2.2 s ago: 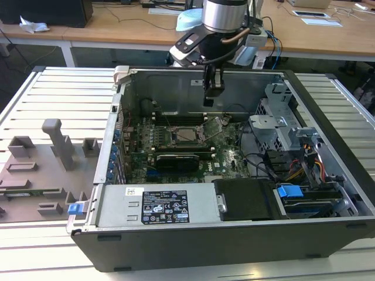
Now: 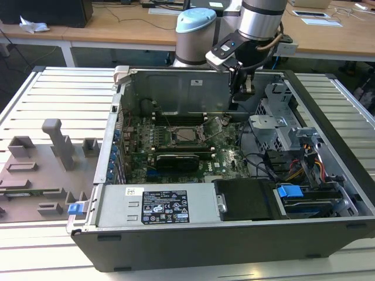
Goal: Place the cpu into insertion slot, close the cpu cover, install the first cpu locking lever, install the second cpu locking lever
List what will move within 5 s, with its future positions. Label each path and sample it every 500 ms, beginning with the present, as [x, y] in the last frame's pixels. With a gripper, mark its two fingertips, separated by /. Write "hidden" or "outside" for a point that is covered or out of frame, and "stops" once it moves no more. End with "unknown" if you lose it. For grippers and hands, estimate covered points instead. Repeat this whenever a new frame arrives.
metal CPU socket cover: [210, 128] [210, 128] [210, 128] [210, 128] [209, 128] [207, 127] [205, 126] [204, 126] [202, 126] stops
gripper: [231, 110]/[231, 110] [230, 114]/[230, 114] [230, 117]/[230, 117] [228, 123]/[228, 123] [223, 125]/[223, 125] [219, 126]/[219, 125] [215, 126]/[215, 125] [212, 126]/[212, 125] [210, 126]/[210, 125] [209, 126]/[209, 125] [207, 126]/[207, 125]

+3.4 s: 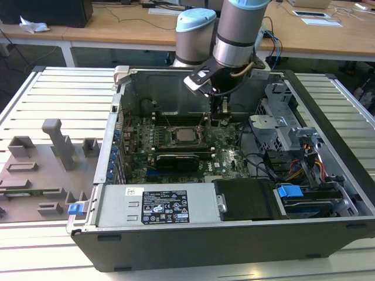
metal CPU socket cover: [204, 126] [203, 126] [202, 126] [200, 125] [199, 125] [193, 130] [188, 134] stops
gripper: [213, 126]/[213, 125] [211, 126]/[211, 125] [209, 126]/[209, 125] [207, 126]/[207, 125] [206, 126]/[206, 125] [204, 126]/[204, 125] [203, 126]/[203, 125] [201, 126]/[201, 125] [198, 126]/[198, 125] [195, 126]/[195, 125] [193, 126]/[193, 125]

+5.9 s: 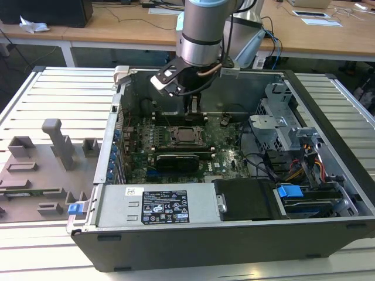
gripper: [188, 126]/[188, 126] [184, 126]/[184, 126] [182, 126]/[182, 126] [180, 126]/[180, 126] [177, 126]/[177, 126] [175, 126]/[175, 126] [172, 126]/[172, 126] [169, 127]/[169, 127] [171, 130]/[171, 130] [173, 133]/[173, 133] [173, 135]/[173, 135]

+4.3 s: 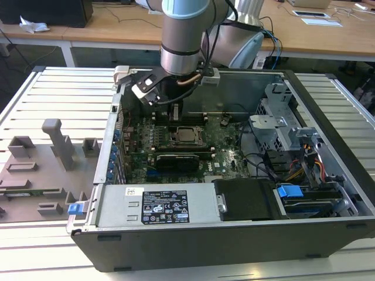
gripper: [173, 132]/[173, 132] [173, 134]/[173, 134] [173, 135]/[173, 135] [176, 135]/[176, 135] [182, 135]/[182, 135] [187, 134]/[187, 134] [188, 130]/[188, 129] [188, 128]/[188, 128] [188, 125]/[188, 125] [189, 120]/[189, 120] [189, 117]/[189, 117]

